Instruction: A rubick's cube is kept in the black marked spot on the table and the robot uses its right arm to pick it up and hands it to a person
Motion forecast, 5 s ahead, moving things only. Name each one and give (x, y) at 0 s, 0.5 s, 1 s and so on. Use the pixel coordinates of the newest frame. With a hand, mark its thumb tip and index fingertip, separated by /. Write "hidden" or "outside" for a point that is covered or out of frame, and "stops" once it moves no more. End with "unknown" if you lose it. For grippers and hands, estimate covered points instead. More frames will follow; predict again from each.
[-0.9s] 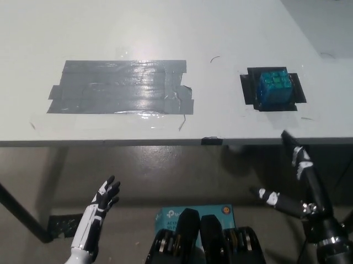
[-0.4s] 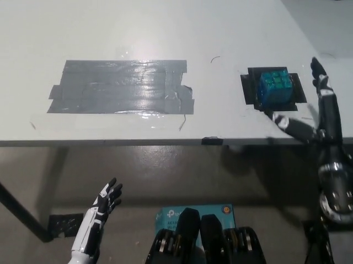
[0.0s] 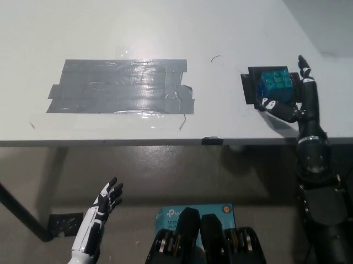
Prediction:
blue-green Rubik's cube: (275, 89) (274, 87) (273, 85) (269, 82) (268, 81) (268, 79) (270, 63) (272, 13) (241, 16) (223, 33) (219, 45)
left robot hand: (121, 200)/(115, 178) (121, 198)/(116, 177) (121, 195)/(116, 174) (121, 194)/(116, 172) (122, 192)/(116, 171) (122, 190)/(117, 169) (122, 190)/(117, 169) (122, 190)/(117, 169) (122, 189)/(118, 168) (123, 186)/(119, 164) (123, 184)/(120, 163)
right robot hand: (256, 99)/(300, 56) (250, 101)/(290, 62) (250, 96)/(290, 60) (252, 88)/(281, 60) (254, 84)/(277, 62) (256, 82)/(277, 60) (259, 67)/(280, 41) (256, 12)/(288, 7) (227, 16)/(256, 0) (209, 36)/(230, 11) (209, 53)/(230, 22)
human hand: outside outside outside outside outside outside outside (200, 15)/(214, 54) (190, 46)/(208, 85) (191, 39)/(207, 68) (206, 38)/(205, 66)

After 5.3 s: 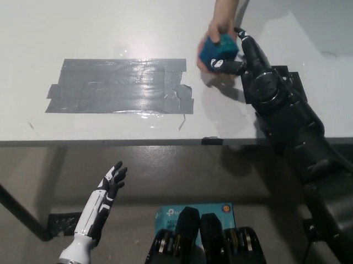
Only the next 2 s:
right robot hand: (211, 63)/(234, 29) (209, 32)/(246, 0) (229, 93)/(267, 43) (259, 152)/(298, 92) (260, 185)/(291, 125)

